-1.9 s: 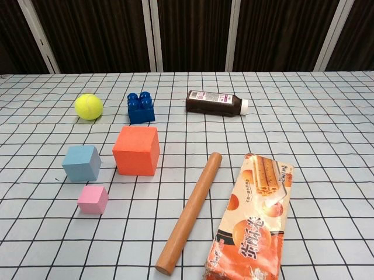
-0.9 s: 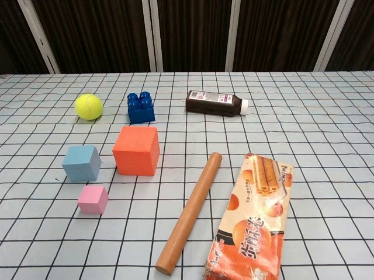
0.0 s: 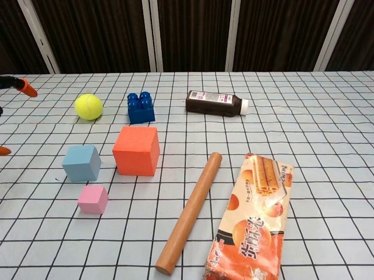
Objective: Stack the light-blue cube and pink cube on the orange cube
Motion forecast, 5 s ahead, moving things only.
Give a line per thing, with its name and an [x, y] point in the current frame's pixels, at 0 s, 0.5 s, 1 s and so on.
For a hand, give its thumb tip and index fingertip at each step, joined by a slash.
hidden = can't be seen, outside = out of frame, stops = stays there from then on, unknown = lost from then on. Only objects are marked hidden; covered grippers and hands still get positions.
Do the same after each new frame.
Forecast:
robot hand with orange fingertips: [10, 152]/[36, 96] [41, 159]/[63, 118] [53, 167]/[71, 131] [65, 170]/[84, 131] [64, 163]/[74, 129] [66, 163]/[74, 132] [70, 169]/[78, 130] [68, 169]/[75, 128] [72, 173]/[76, 132] [72, 169]/[74, 130] [70, 165]/[71, 125]

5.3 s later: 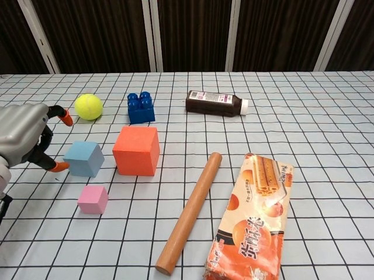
light-blue cube: [84, 159] [84, 159] [84, 159] [84, 159] [84, 159] [84, 159] [86, 157] [85, 154] [88, 137] [103, 119] [119, 119]
robot hand with orange fingertips: [68, 165]/[71, 125] [78, 173]/[87, 134] [77, 169]/[84, 131] [80, 173]/[89, 140] [80, 171]/[87, 142] [78, 169]/[86, 139] [83, 167]/[89, 141] [83, 164]/[88, 138] [85, 147]/[91, 120] [97, 129]/[106, 101] [114, 128]/[122, 102]

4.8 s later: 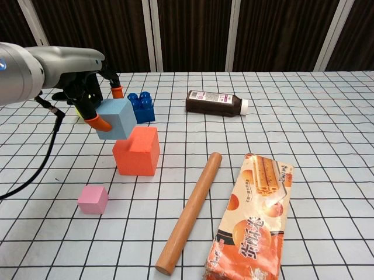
light-blue cube: [115, 119] [124, 120] [124, 122] [127, 125] [130, 127] stops
robot hand with orange fingertips: [110, 128]/[119, 101] [120, 128]/[128, 103] [121, 132]/[128, 105] [124, 134]/[131, 108] [128, 136]/[134, 110] [129, 136]/[136, 111] [130, 137]/[136, 111] [130, 138]/[137, 112] [131, 135]/[140, 110] [126, 135]/[140, 103] [115, 137]/[134, 93]

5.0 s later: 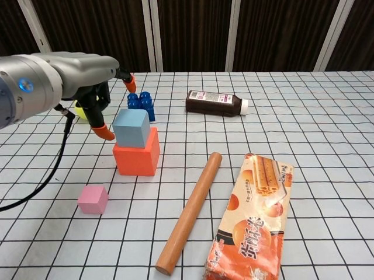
pink cube: [93, 199] [93, 199] [93, 199] [93, 199] [93, 199] [93, 199] [93, 199] [92, 192] [80, 132] [102, 94] [133, 98]
robot hand with orange fingertips: [114, 138]/[133, 92] [73, 146]/[97, 101] [58, 192]/[84, 151] [77, 208]/[97, 173] [85, 208]/[100, 182] [86, 208]/[98, 185] [86, 205]/[97, 185] [85, 198]/[95, 179] [71, 137]/[81, 117] [95, 97]/[102, 79] [128, 102]/[133, 85]

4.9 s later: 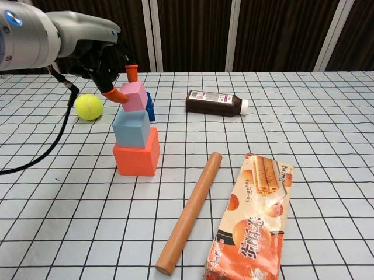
pink cube: [133, 96] [133, 103] [128, 106] [123, 108] [124, 108] stops
robot hand with orange fingertips: [127, 100]/[133, 83] [128, 107]/[133, 90] [123, 109]/[129, 92] [117, 111]/[123, 94] [118, 111]/[124, 95] [120, 112]/[126, 96] stops

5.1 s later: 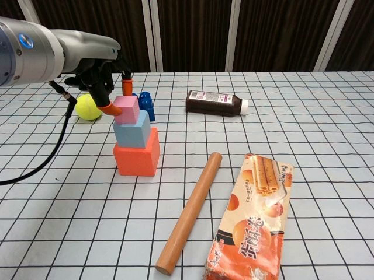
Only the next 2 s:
robot hand with orange fingertips: [121, 112]/[127, 96] [120, 122]/[131, 96] [89, 96]/[109, 59] outside outside

